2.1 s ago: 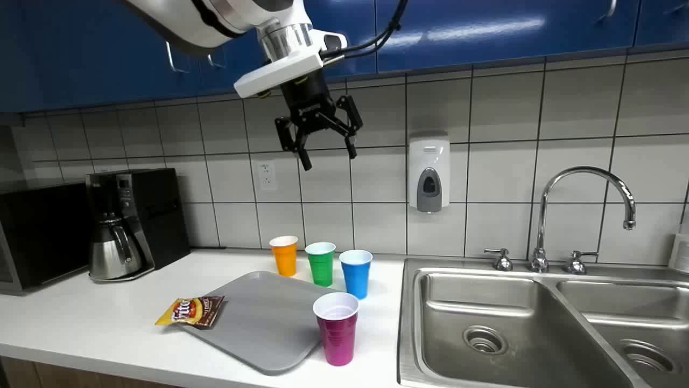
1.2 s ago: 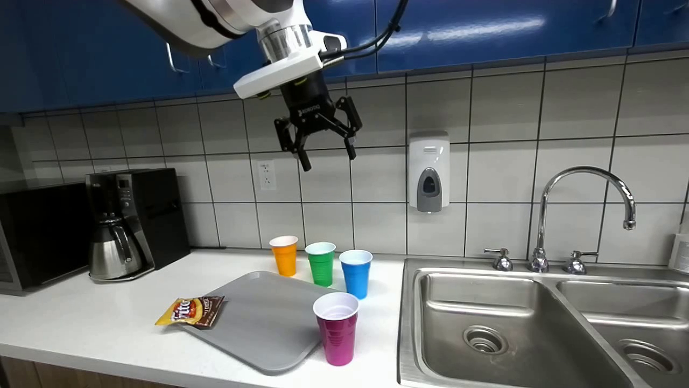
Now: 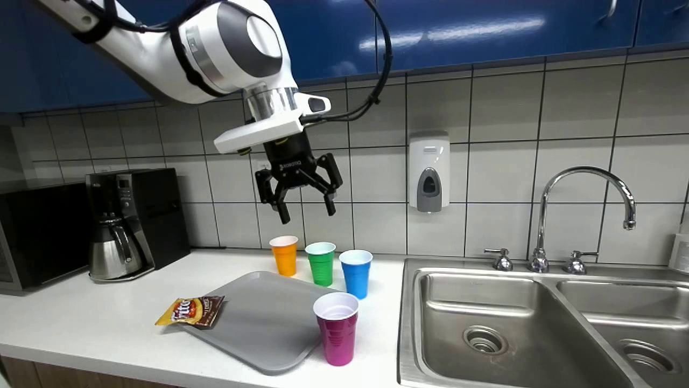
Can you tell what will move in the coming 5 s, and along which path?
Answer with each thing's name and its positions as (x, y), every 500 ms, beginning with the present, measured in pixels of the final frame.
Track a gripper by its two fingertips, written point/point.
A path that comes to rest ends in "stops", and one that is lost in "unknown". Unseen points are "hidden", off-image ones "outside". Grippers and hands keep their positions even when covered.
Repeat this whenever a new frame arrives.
purple plastic cup: (337, 328) (337, 328) (337, 328) (337, 328) (337, 328) (337, 328) (337, 328) (337, 328) (340, 327) (351, 318) (343, 303)
gripper: (332, 213)/(289, 222) (328, 242)/(285, 249) (330, 261)/(288, 266) (330, 278)/(290, 281) (331, 296)/(292, 297) (332, 307)/(293, 307) (340, 308)/(302, 308) (343, 314)/(312, 314) (334, 317)/(324, 317) (340, 310)/(339, 310) (330, 296)/(329, 296)

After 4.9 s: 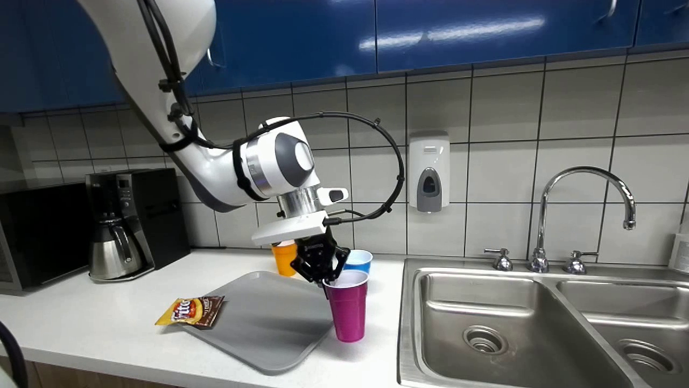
purple plastic cup: (347, 304) (320, 301) (296, 302) (281, 300) (281, 303) (286, 310) (287, 317) stops
gripper: (334, 298)/(332, 298) (305, 291)/(304, 291) (282, 294)/(281, 295) (267, 294)/(266, 294) (267, 297)/(266, 297) (271, 305)/(270, 305) (272, 311)/(271, 312) (273, 314)/(271, 314) (282, 312)/(262, 317) (291, 302)/(252, 312) (294, 289)/(256, 297)

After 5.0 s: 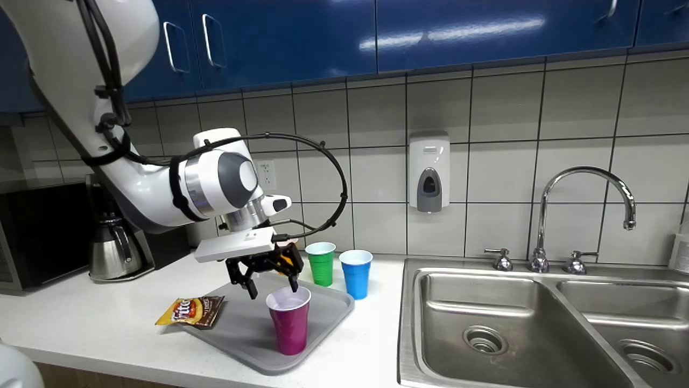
gripper: (294, 289)/(256, 297) (303, 266)/(267, 273) (325, 244)/(291, 251) (354, 241)/(321, 246) (378, 243)/(346, 247) (389, 251)/(360, 252) (396, 256)/(367, 256) (394, 259)/(366, 258) (393, 264)/(365, 263) (386, 272)/(372, 271) (380, 268)/(377, 268)

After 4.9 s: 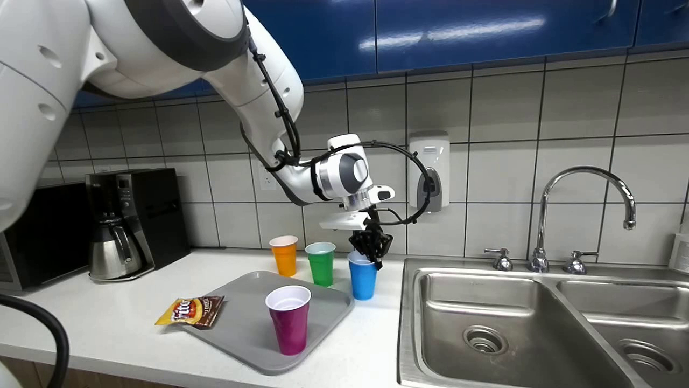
blue plastic cup: (363, 275) (359, 269) (356, 264) (350, 260) (332, 262) (322, 270) (318, 278) (318, 282) (319, 285) stops
gripper: (380, 270)/(377, 269) (379, 264)/(378, 264) (378, 258)/(377, 258) (362, 247)/(361, 247) (345, 247)/(343, 247) (336, 259)/(334, 258) (334, 266)/(332, 266) (333, 270)/(331, 270) (334, 273)/(333, 273) (336, 277)/(334, 276) (343, 279)/(329, 277)

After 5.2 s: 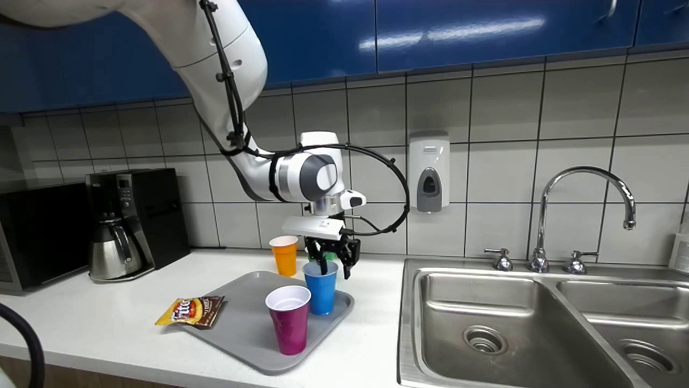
gripper: (347, 278)/(326, 275) (355, 262)/(324, 258) (356, 251)/(325, 248) (355, 243)/(324, 240) (352, 243)/(323, 240) (345, 245)/(317, 242) (335, 244)/(308, 241) (327, 243)/(300, 241) (326, 242)/(299, 241) stops

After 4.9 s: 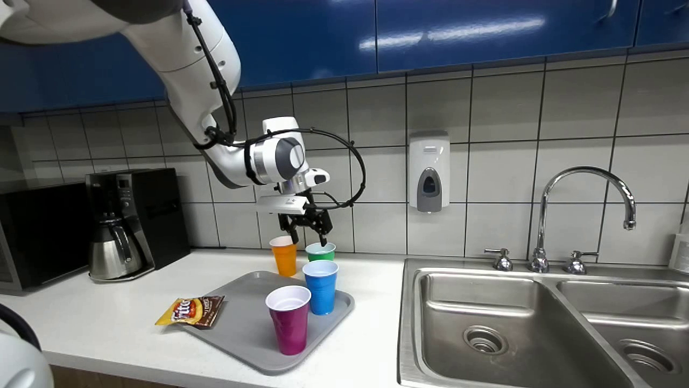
green plastic cup: (321, 263) (321, 263) (321, 263) (321, 263) (321, 263) (321, 263) (321, 262) (321, 261) (322, 260) (325, 255) (328, 250)
gripper: (324, 245)/(297, 243) (322, 247)/(295, 246) (323, 246)/(297, 245) (321, 245)/(296, 243) (320, 245)/(296, 243) (324, 250)/(301, 247) (326, 253)/(303, 250) (320, 255)/(310, 254) (314, 251)/(314, 251) (315, 244)/(314, 244) (320, 242)/(319, 242)

